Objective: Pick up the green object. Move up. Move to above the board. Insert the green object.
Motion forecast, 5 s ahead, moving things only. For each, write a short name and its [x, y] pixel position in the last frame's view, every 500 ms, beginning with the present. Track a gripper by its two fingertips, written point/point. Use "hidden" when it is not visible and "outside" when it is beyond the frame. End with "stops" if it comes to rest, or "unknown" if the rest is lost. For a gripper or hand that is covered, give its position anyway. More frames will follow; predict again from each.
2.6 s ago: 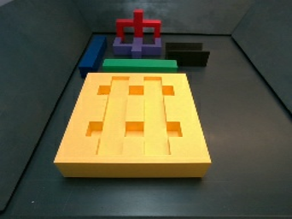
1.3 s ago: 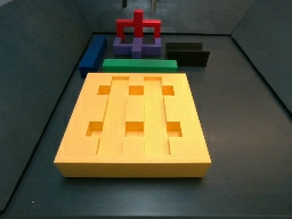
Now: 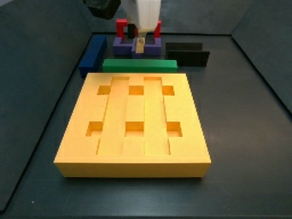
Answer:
green rectangular bar: [140, 67] [140, 67] [140, 67] [140, 67] [141, 68] [143, 67] [145, 63] hidden hidden hidden hidden
robot gripper: [140, 53]/[131, 39] [134, 63]/[129, 48] [128, 73]/[126, 58] [128, 74]/[128, 61] [129, 75]/[129, 64] [132, 74]/[131, 63] [133, 69]/[133, 59] outside outside outside outside

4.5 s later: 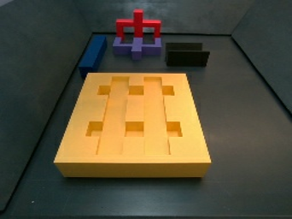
green rectangular bar: hidden hidden hidden hidden hidden hidden [123, 32] [110, 60] [110, 81] [113, 103] [111, 106]
robot gripper: outside outside outside outside outside outside [139, 45]/[106, 42] [123, 72]/[95, 70] [122, 91]/[95, 89] [125, 111]/[99, 108] [123, 114]/[98, 113]

